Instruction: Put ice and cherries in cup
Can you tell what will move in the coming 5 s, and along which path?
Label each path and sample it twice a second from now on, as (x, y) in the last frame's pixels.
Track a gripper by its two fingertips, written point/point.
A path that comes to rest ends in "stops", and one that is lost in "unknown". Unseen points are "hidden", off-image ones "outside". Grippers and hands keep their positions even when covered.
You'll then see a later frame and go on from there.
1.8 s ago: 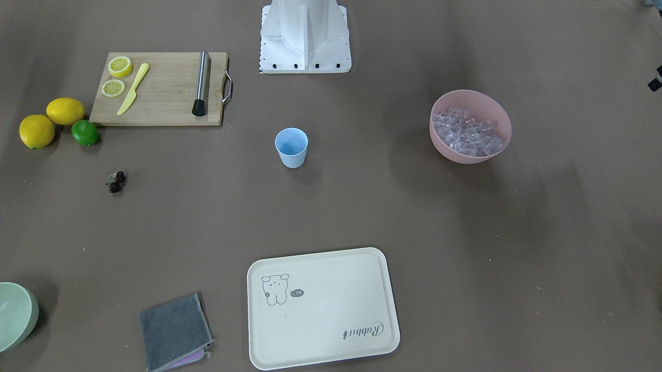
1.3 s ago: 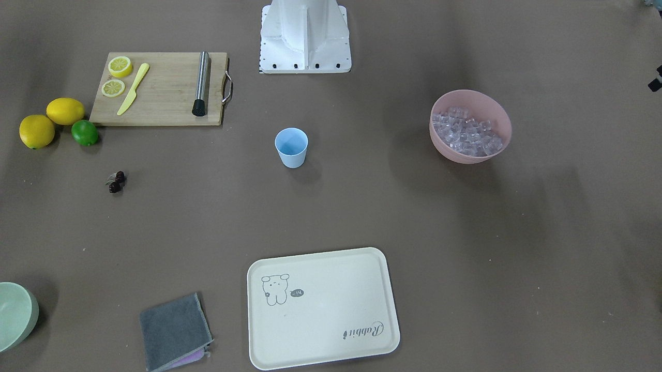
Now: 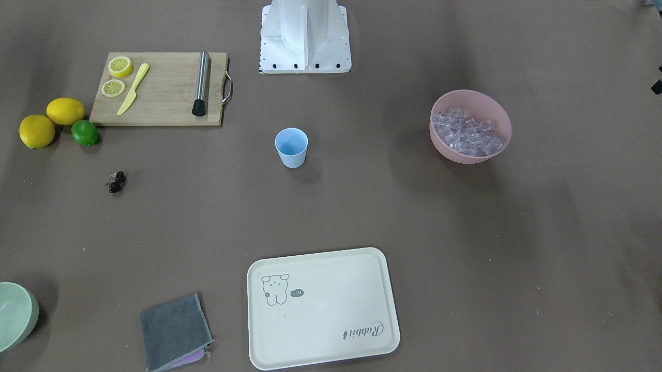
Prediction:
robot's left gripper: outside/(656, 93) outside/(658, 97) (647, 120)/(611, 103) (560, 130)/(527, 119) (496, 128)/(463, 120) (478, 135)/(445, 127) (479, 144)/(447, 132) (477, 150)/(444, 135) (482, 151)/(450, 137) (480, 151)/(448, 138) (478, 154)/(446, 142)

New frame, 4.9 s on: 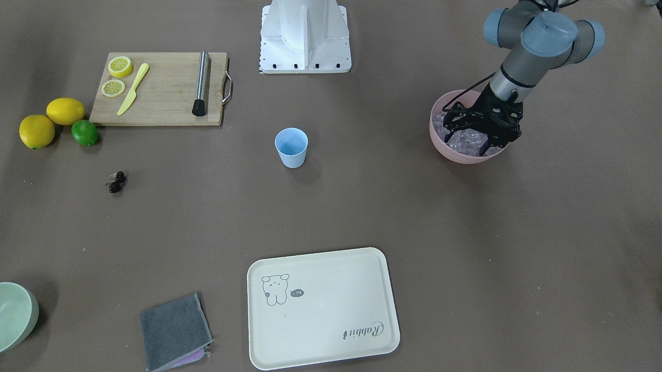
clear ice cube: (465, 144) (465, 145) (463, 145) (462, 146) (462, 147) (461, 148) (461, 149) (460, 150) (462, 147) (464, 145) (443, 141)
robot's left gripper: (478, 153)/(447, 141) (475, 154)/(446, 143) (471, 152)/(444, 141) (472, 154)/(444, 142) (470, 155)/(445, 144) (470, 155)/(447, 145) (470, 157)/(446, 148) (465, 156)/(448, 149) (464, 156)/(448, 149) (468, 152)/(452, 145) (475, 140)/(459, 132)

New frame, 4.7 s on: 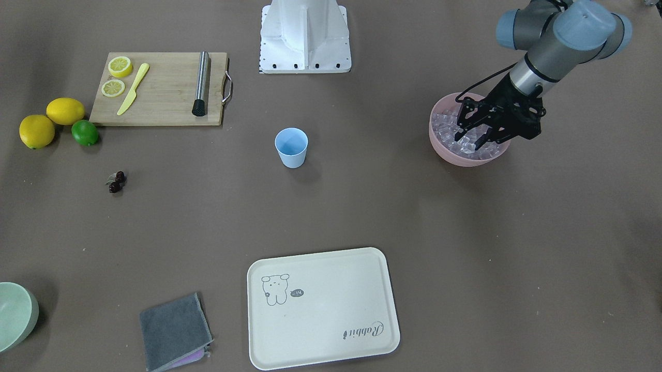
clear ice cube: (465, 144) (424, 139) (382, 134) (343, 128) (309, 122) (298, 121) (290, 123) (288, 131) (290, 142) (293, 152) (293, 152)
robot's left gripper: (473, 147)/(457, 140) (470, 137)/(454, 129) (410, 135)/(393, 128) (339, 127)/(321, 120) (315, 124)/(298, 117) (305, 123)/(288, 116) (295, 123)/(277, 116) (299, 124)/(273, 114) (309, 120)/(273, 105) (359, 111)/(321, 99) (440, 113)/(403, 101)

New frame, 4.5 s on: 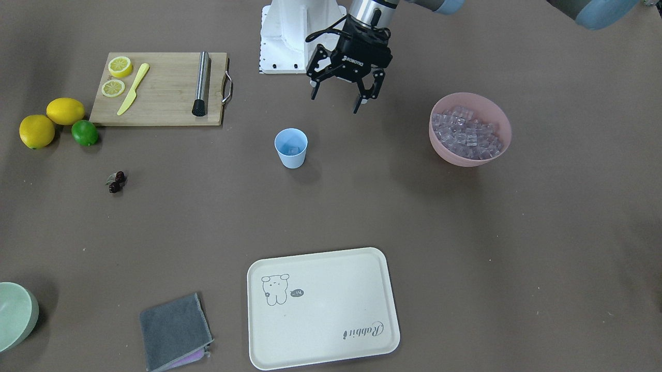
clear ice cube: (481, 128) (481, 128) (481, 128) (481, 128) (481, 128) (480, 128) (479, 128) (474, 127) (465, 125) (456, 123) (433, 120)
robot's left gripper: (352, 112)/(314, 98) (433, 113)/(395, 100) (490, 115)/(454, 103) (498, 127)/(464, 115) (498, 131)/(464, 120) (497, 132)/(464, 121) (490, 132)/(466, 124) (482, 131)/(471, 128) (481, 129)/(471, 126) (467, 126)/(457, 122) (440, 124)/(430, 119)

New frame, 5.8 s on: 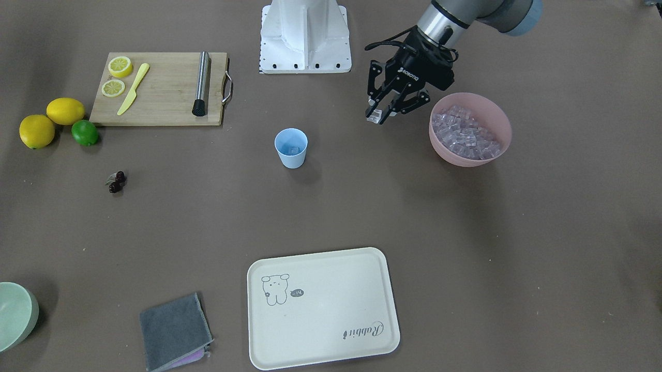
clear ice cube: (374, 116) (335, 124) (298, 133) (297, 138) (295, 144) stops
robot's left gripper: (379, 122)/(369, 116) (325, 127)/(314, 122) (302, 138)/(290, 133) (295, 137)/(285, 133) (298, 126)/(271, 114) (323, 117)/(286, 100) (418, 122)/(377, 110) (611, 125)/(565, 109) outside outside outside
robot's right gripper: outside outside outside outside outside outside outside outside (59, 139)/(17, 141) (121, 160)/(80, 162) (126, 178)/(89, 179)

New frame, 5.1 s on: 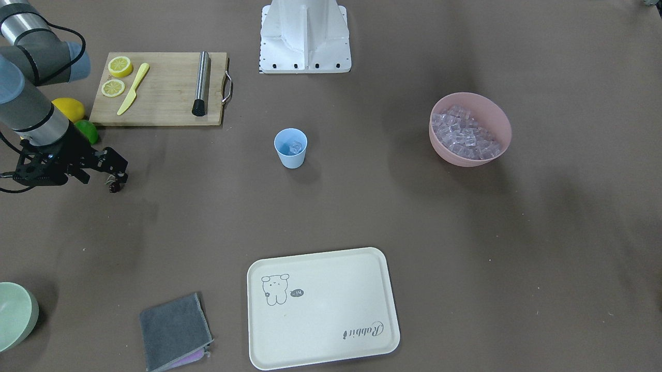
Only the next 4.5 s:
dark cherries: (117, 182) (117, 182) (117, 183) (118, 181) (121, 178) (124, 174) (149, 167) (204, 154) (258, 141) (293, 132)
robot's right gripper: (126, 181)/(90, 181) (132, 181)/(98, 182) (135, 180)/(104, 180) (126, 180)/(106, 180) (124, 181)/(107, 181) (124, 179)/(119, 179) (154, 174)/(149, 174) (241, 162)/(236, 160) (296, 133)/(290, 131) (307, 130)/(286, 126)

